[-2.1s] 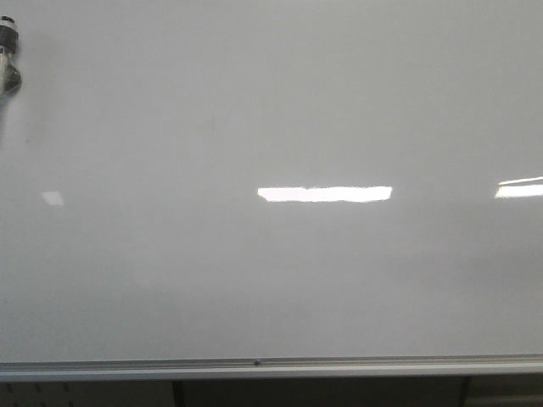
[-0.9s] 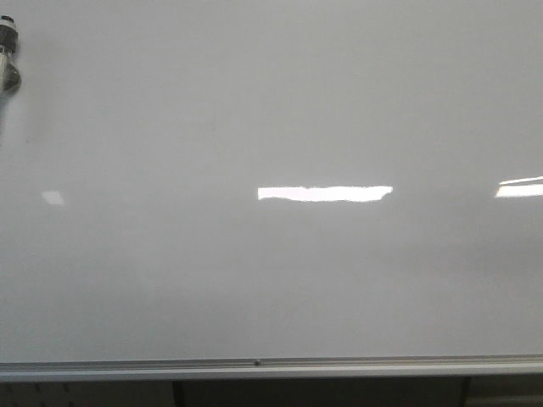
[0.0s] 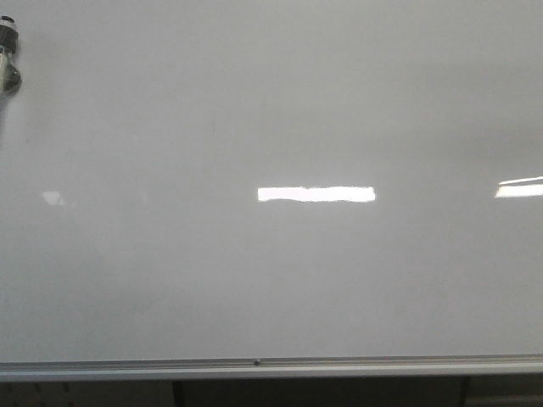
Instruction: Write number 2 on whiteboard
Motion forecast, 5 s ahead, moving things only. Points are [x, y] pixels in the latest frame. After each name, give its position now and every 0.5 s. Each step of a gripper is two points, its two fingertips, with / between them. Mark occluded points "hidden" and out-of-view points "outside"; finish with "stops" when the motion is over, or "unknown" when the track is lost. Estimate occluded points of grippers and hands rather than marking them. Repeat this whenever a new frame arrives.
black-and-white marker with taped magnet: [5, 68] [5, 68] [5, 68] [5, 68] [5, 68] [5, 68] [5, 68] [5, 68] [3, 68] hidden [24, 11]
left gripper: outside outside outside outside outside outside outside [27, 65]/[14, 111] [33, 67]/[8, 111] outside [31, 68]/[39, 53]

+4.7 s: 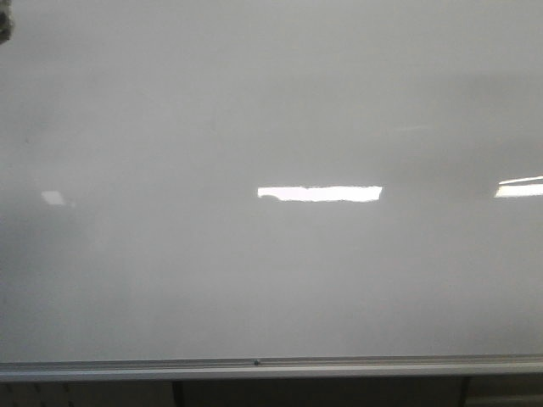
black-and-white marker with taped magnet: [1, 14] [44, 8] [54, 5] [145, 38] [218, 65] [224, 68] [235, 66] [389, 26] [520, 64] [525, 75] [497, 38]
left gripper: outside [31, 68]/[39, 52] [37, 67]/[49, 50] [118, 104]/[131, 83] [184, 135]/[198, 111] [189, 139]/[203, 115] [164, 98]/[183, 75] outside outside outside outside
right gripper: outside outside outside outside [349, 46]/[315, 18] [312, 54]/[279, 25] [312, 51]/[277, 20] outside outside outside outside

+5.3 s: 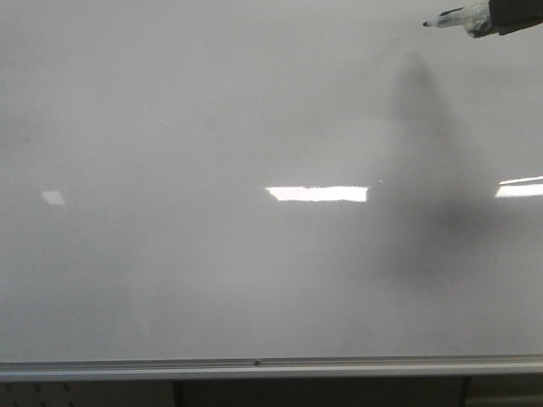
black-and-white marker with taped magnet: [478, 14] [455, 31] [483, 48] [457, 116] [485, 82] [415, 45] [368, 21] [359, 27] [348, 36] hidden hidden
left gripper: outside outside outside outside outside outside [248, 68]/[275, 36] [282, 91]/[308, 57] [266, 93]/[293, 61] outside outside
right gripper: [501, 28]/[492, 7] [474, 44]/[463, 18] [502, 76]/[484, 42] [479, 150]/[461, 112] [508, 115]/[501, 52] [489, 74]/[478, 33] [475, 47]/[462, 21] [475, 47]/[462, 21] outside outside outside

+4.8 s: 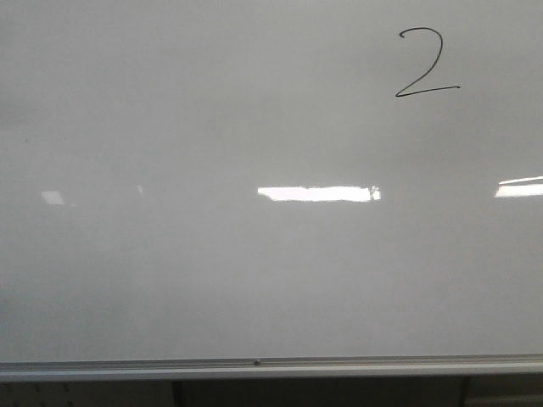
black-and-white marker with taped magnet: hidden hidden [0, 51] [1, 88] [2, 97] stops

